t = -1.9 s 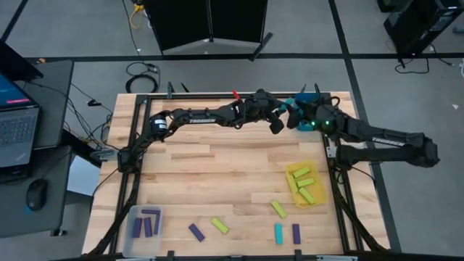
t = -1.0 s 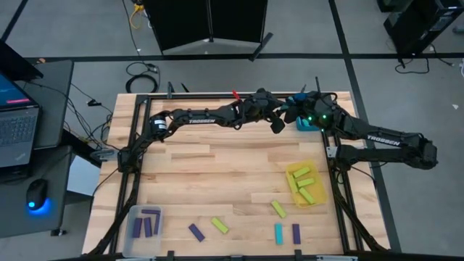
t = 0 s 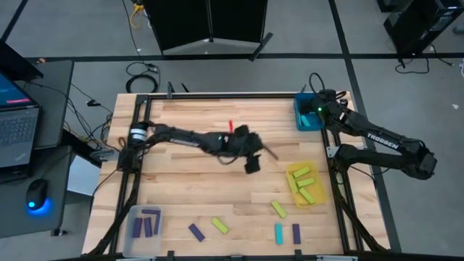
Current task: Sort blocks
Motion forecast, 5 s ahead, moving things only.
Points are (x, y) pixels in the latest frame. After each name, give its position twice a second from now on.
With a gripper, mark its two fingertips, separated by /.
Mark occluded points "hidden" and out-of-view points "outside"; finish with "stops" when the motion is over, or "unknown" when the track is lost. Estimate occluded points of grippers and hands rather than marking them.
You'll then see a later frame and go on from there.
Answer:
robot's left gripper: (257, 141)/(261, 152) (235, 171)/(237, 183) (228, 187)/(228, 200) (224, 204)/(224, 218) (234, 204)/(235, 219) (233, 205)/(235, 220) (234, 204)/(236, 219) (234, 202)/(236, 216) (234, 201)/(236, 216) (229, 212)/(228, 226) (221, 220)/(218, 234)
robot's right gripper: (313, 96)/(321, 96) (286, 103)/(299, 97) (269, 149)/(272, 136) (260, 187)/(262, 172) (264, 215)/(267, 200) (275, 211)/(281, 197) (274, 212)/(280, 199) (276, 210)/(279, 203) (271, 209)/(273, 204) (290, 176)/(294, 172) (302, 177)/(311, 170)

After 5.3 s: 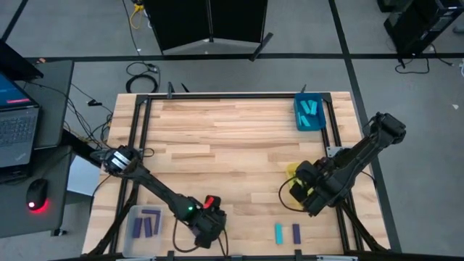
lime green block: hidden hidden (268, 184) (284, 181) (297, 178) stops
robot's left gripper: (220, 218)/(217, 231) (223, 216)/(222, 221) (267, 182)/(268, 187) (299, 173)/(300, 178) (298, 169)/(300, 185) (287, 185)/(288, 197) (239, 200)/(240, 212) (214, 195)/(218, 206) (195, 196)/(201, 206) (195, 200)/(200, 210) (196, 200)/(201, 211)
robot's right gripper: (295, 182)/(309, 168) (287, 184)/(297, 168) (290, 182)/(297, 162) (291, 186)/(298, 165) (293, 192)/(300, 170) (306, 202)/(311, 180) (278, 221)/(279, 203) (266, 240)/(269, 227) (272, 234)/(283, 225) (274, 236)/(287, 229) (275, 235)/(280, 233)

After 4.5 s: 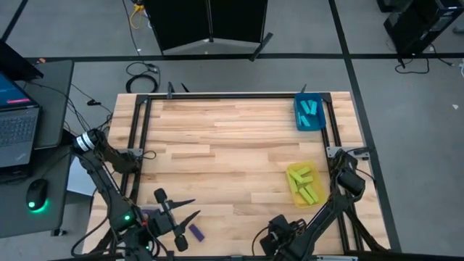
teal block: hidden hidden (265, 184) hidden hidden (301, 107) stops
robot's left gripper: (195, 200)/(200, 210) (196, 200)/(201, 211) (197, 201)/(202, 211) (204, 200)/(208, 211) (207, 203)/(211, 215) (208, 208)/(210, 220) (211, 212)/(213, 224) (203, 222)/(201, 232) (201, 223)/(199, 232) (201, 224)/(198, 233) (201, 225)/(196, 237)
robot's right gripper: (274, 236)/(287, 229) (275, 235)/(280, 233) (265, 204)/(269, 201) (272, 115)/(277, 112) (296, 92)/(301, 91) (304, 102)/(309, 100) (300, 97)/(315, 93) (287, 127)/(292, 116) (273, 176)/(276, 161) (268, 205)/(271, 190) (264, 208)/(267, 193)

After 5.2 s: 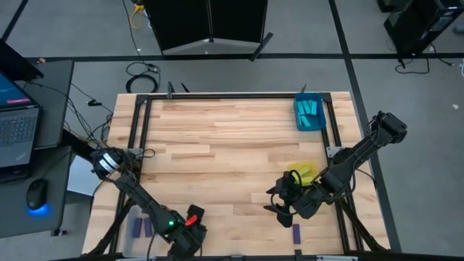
robot's left gripper: (200, 226)/(194, 239) (197, 231)/(195, 235) (187, 230)/(185, 235) (144, 235)/(142, 241) (143, 221)/(144, 240) (178, 224)/(177, 242) (195, 220)/(192, 236) stops
robot's right gripper: (264, 208)/(267, 193) (263, 208)/(266, 194) (263, 208)/(266, 194) (264, 209)/(266, 195) (275, 214)/(279, 200) (291, 233)/(297, 222) (292, 236)/(303, 225) (292, 246)/(307, 237) (291, 244)/(299, 240) (291, 243)/(293, 241) (291, 247)/(296, 232)

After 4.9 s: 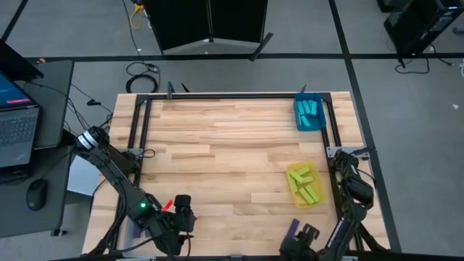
purple block: (293, 228) hidden hidden hidden hidden (227, 233) (185, 222) (163, 216) (161, 216) (162, 212) (162, 206)
robot's left gripper: (197, 220)/(194, 236) (197, 220)/(194, 237) (199, 222)/(196, 239) (199, 221)/(196, 238) (203, 223)/(200, 240) (202, 245)/outside (155, 219)/(155, 247) (148, 209)/(149, 229) (155, 214)/(155, 230) (155, 210)/(156, 226) (156, 208)/(158, 223)
robot's right gripper: (289, 250)/(295, 238) (297, 240)/(292, 224) (300, 235)/(290, 223) (294, 232)/(290, 225) (288, 231)/(285, 226) (232, 236)/(229, 230) (178, 222)/(178, 214) (157, 226)/(156, 219) (157, 222)/(156, 215) (158, 212)/(159, 206) (159, 209)/(159, 203)

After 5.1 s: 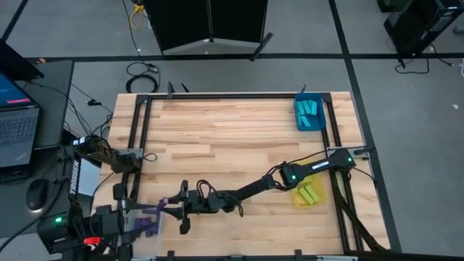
purple block: (162, 205) (162, 216) (161, 205) (160, 194) (173, 189) (170, 200) (182, 201) (170, 204) (157, 208) (167, 204) (186, 197)
robot's left gripper: (157, 206)/(159, 222) (165, 198)/(168, 213) (167, 195)/(171, 209) (167, 194)/(171, 209) (166, 193)/(170, 208) (166, 192)/(170, 207) (165, 192)/(170, 207) (164, 191)/(169, 206) (172, 197)/(176, 210) (170, 200)/(173, 213) (175, 197)/(179, 209)
robot's right gripper: (159, 208)/(159, 202) (159, 219)/(159, 213) (159, 217)/(159, 211) (156, 199)/(156, 193) (174, 190)/(173, 183) (168, 203)/(167, 196) (183, 205)/(181, 196) (167, 211)/(165, 202) (154, 211)/(154, 204) (164, 203)/(167, 196) (182, 197)/(186, 192)

